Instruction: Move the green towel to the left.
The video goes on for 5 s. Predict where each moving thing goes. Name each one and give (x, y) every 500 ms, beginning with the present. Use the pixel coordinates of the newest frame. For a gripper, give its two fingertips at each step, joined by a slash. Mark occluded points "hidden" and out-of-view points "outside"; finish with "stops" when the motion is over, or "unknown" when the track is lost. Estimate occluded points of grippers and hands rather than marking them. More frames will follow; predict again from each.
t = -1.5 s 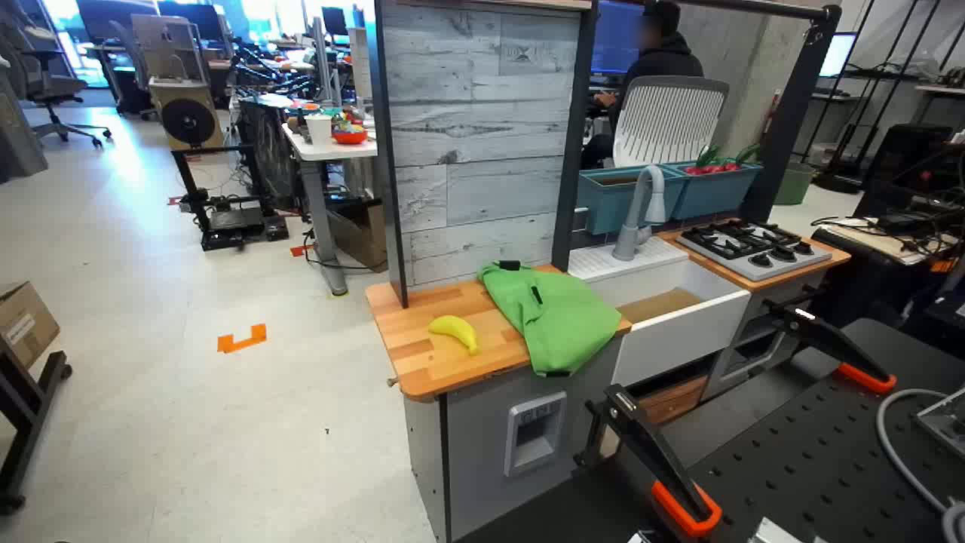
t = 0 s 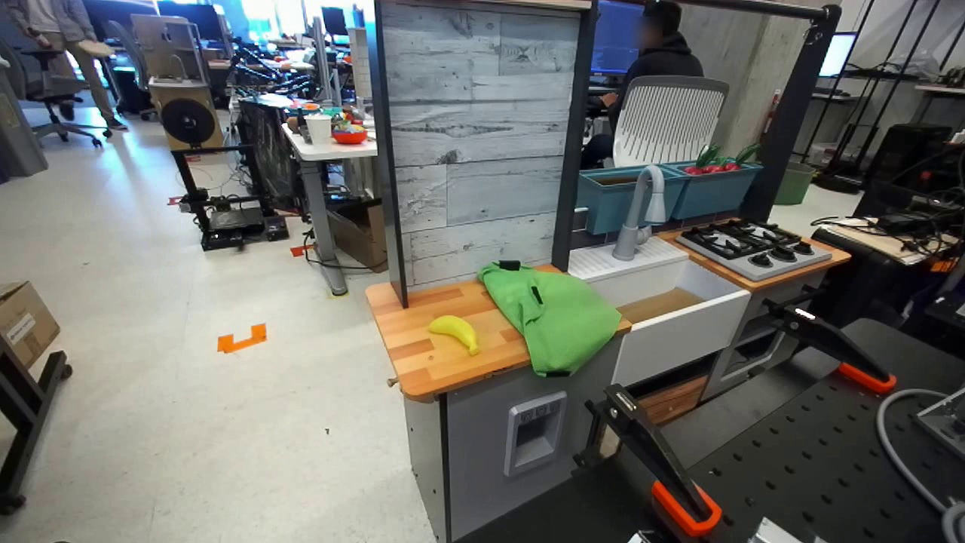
green towel: (553, 314) (553, 314) (553, 314) (553, 314) (553, 314) (553, 314) (554, 314) (561, 313) (573, 311) (574, 305) (562, 282)
robot gripper: outside (710, 55)/(767, 64) (642, 157)/(695, 158) (607, 222)/(658, 222) (600, 255)/(649, 254) (592, 288)/(641, 286) (590, 311)/(630, 309) (598, 312)/(620, 310) (609, 305)/(615, 303) (595, 278)/(601, 276) (568, 235)/(574, 234)

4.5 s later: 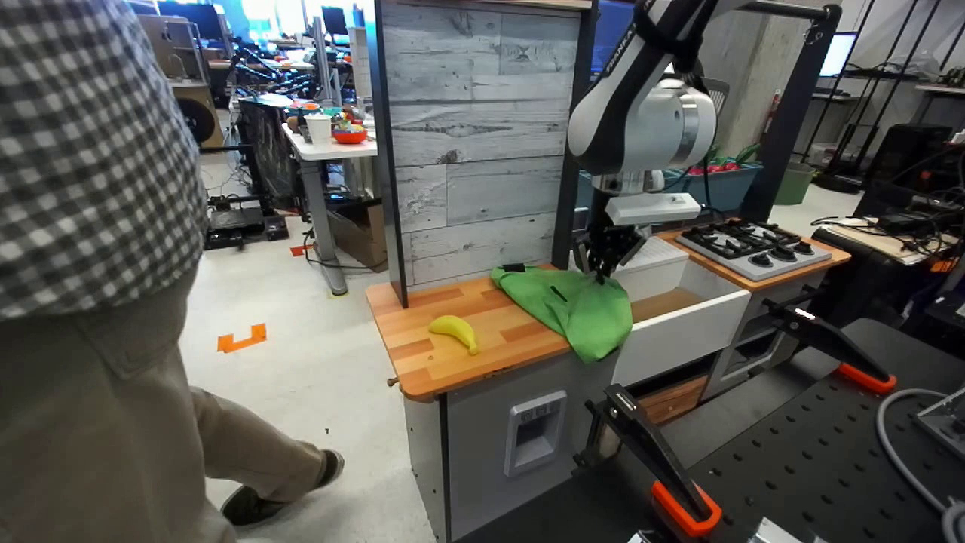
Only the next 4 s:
green towel: (574, 306) (563, 284) (542, 285) (520, 288) (503, 291) stops
robot gripper: (597, 281)/(603, 279) (570, 238)/(576, 237) (542, 241)/(548, 240) (514, 247)/(520, 246) (490, 258)/(497, 256) (480, 281)/(487, 279) (469, 286)/(484, 284) (459, 265)/(493, 262) (451, 250)/(499, 246)

